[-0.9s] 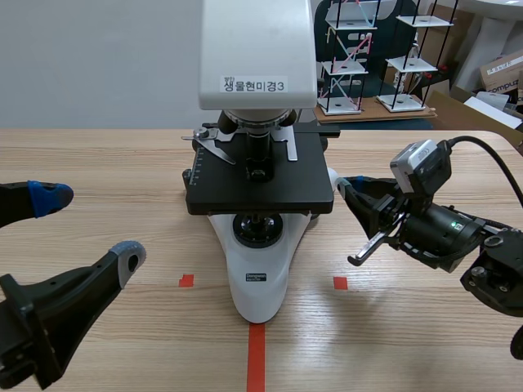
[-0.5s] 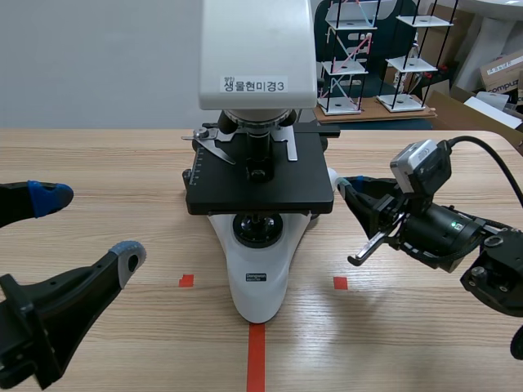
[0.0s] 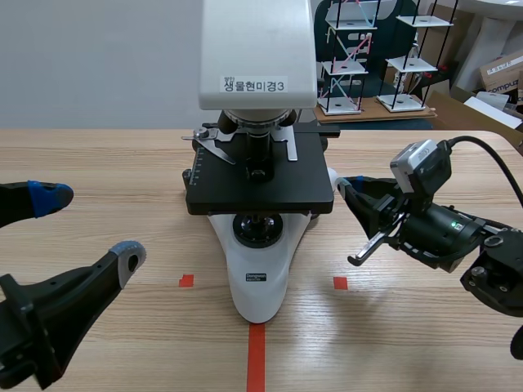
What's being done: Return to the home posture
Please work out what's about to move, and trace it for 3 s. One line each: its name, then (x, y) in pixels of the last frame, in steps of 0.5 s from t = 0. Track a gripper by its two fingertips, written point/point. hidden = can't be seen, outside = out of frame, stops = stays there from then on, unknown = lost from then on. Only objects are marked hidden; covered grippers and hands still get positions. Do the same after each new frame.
robot's right gripper: (344, 180)/(344, 180) (342, 205)/(351, 197) (385, 248)/(454, 197) (404, 264)/(491, 197) (405, 262)/(491, 196) stops

